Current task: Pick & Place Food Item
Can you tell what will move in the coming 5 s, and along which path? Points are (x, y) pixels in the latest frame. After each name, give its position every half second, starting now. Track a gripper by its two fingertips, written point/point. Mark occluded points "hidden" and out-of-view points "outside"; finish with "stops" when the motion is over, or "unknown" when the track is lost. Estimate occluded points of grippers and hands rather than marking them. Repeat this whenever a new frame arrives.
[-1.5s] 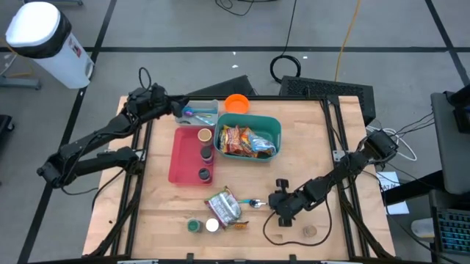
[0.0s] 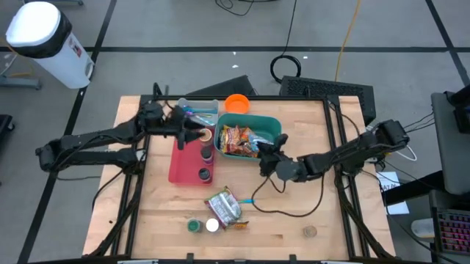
silver spoon with pale blue handle: (251, 144) (247, 144) (246, 144) (246, 144) (242, 141) (223, 126) (204, 111) (200, 110) stops
robot's left gripper: (204, 126)/(205, 133) (224, 139)/(224, 150) (236, 138)/(237, 150) (241, 137)/(244, 148) (242, 138)/(242, 139) (229, 124)/(229, 124) (193, 109)/(193, 109) (180, 112)/(180, 112) (186, 117)/(186, 117) (187, 115)/(188, 116) (183, 111)/(186, 113)
robot's right gripper: (257, 143)/(257, 142) (258, 144)/(258, 143) (257, 143)/(257, 143) (257, 144)/(257, 143) (256, 144)/(257, 144) (254, 152)/(258, 147) (257, 163)/(262, 153) stops

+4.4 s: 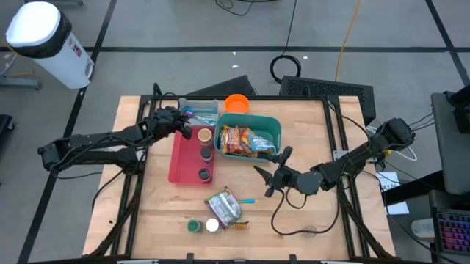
purple spoon with teal handle: (236, 202) (236, 202) (236, 202) (236, 202) (236, 202) (240, 200) (262, 193) (285, 186) stops
silver and green snack bag: (224, 207) (224, 207) (224, 207) (224, 207) (224, 207) (227, 205) (239, 201) (243, 201) stops
robot's left gripper: (187, 116)/(188, 116) (184, 111)/(186, 113) (179, 109)/(187, 113) (181, 110)/(188, 114) stops
robot's right gripper: (254, 165)/(259, 155) (254, 165)/(259, 155) (254, 167)/(258, 156) (248, 203)/(247, 193) (247, 203)/(246, 194) (260, 195)/(260, 195) (280, 191)/(280, 191) (279, 185)/(279, 184) (282, 180)/(284, 172) (281, 178)/(283, 172) (280, 183)/(282, 176)

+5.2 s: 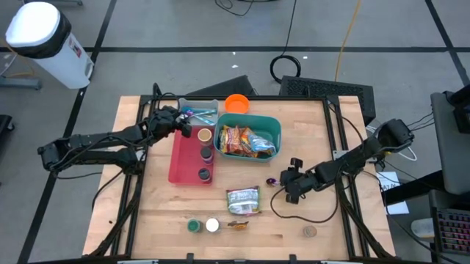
purple spoon with teal handle: (286, 183) (285, 184) (283, 183) (271, 170) (259, 157) (257, 154) (257, 154) (251, 150) (235, 139) (218, 128) (199, 119)
robot's left gripper: (182, 113)/(189, 117) (182, 113)/(189, 117) (184, 114)/(191, 118) (206, 128)/(206, 134) (218, 136)/(220, 148) (247, 147)/(250, 164) (255, 146)/(260, 161) (254, 143)/(257, 151) (250, 143)/(250, 143) (214, 125)/(214, 125) (178, 119)/(178, 119)
robot's right gripper: (280, 185)/(281, 178) (284, 184)/(284, 184) (276, 184)/(276, 183) (264, 189)/(264, 189) (259, 160)/(259, 160) (262, 155)/(262, 155) (263, 153)/(263, 153) (263, 153)/(263, 153) (261, 158)/(261, 157) (261, 169)/(265, 159) (261, 169)/(264, 158)

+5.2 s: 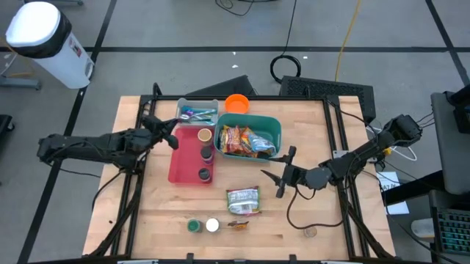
purple spoon with teal handle: (192, 116) (198, 114) (196, 112) (198, 113) (200, 114) stops
robot's left gripper: (177, 119)/(177, 119) (186, 121)/(186, 121) (190, 115)/(190, 115) (182, 114)/(182, 114) (189, 122)/(190, 122) (188, 115)/(189, 116) (187, 116)/(191, 118) (184, 114)/(194, 119) (189, 116)/(198, 122) (188, 120)/(193, 129) (187, 121)/(193, 130)
robot's right gripper: (261, 169)/(264, 158) (261, 169)/(265, 159) (261, 169)/(265, 159) (262, 169)/(265, 159) (262, 169)/(265, 160) (262, 169)/(265, 160) (262, 169)/(265, 160) (262, 169)/(265, 160) (262, 169)/(265, 160) (260, 182)/(261, 172) (246, 208)/(244, 194)

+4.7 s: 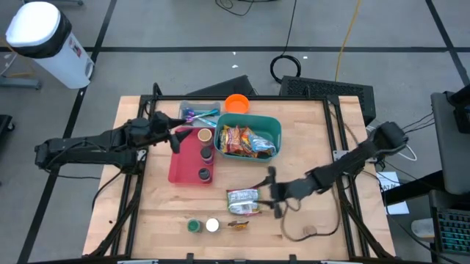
silver and green snack bag: (243, 201) (244, 198) (245, 194) (246, 190) (245, 163) (247, 146) (250, 139) (254, 132) stops
robot's right gripper: (253, 200)/(251, 187) (246, 206)/(244, 194) (249, 199)/(249, 195) (249, 192)/(249, 192) (248, 165)/(248, 165) (249, 130)/(249, 130) (253, 127)/(253, 127) (252, 132)/(254, 126) (253, 153)/(254, 137) (286, 216)/(282, 199) (311, 235)/(312, 221)

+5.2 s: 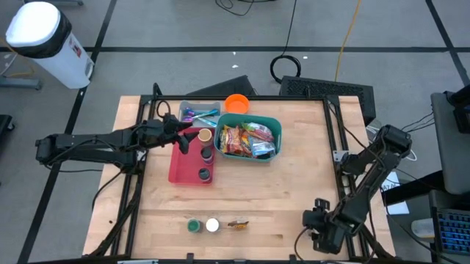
small clear jar: (310, 232) hidden hidden hidden hidden hidden hidden hidden hidden hidden (275, 210)
robot's right gripper: (310, 236)/(311, 224) (309, 240)/(309, 229) (308, 245)/(308, 236) (300, 234)/(300, 230) (282, 219)/(282, 216) (258, 195)/(258, 192) (250, 210)/(249, 207) (255, 236)/(253, 232) (282, 231)/(279, 215) (286, 217)/(287, 203) (277, 217)/(278, 204)

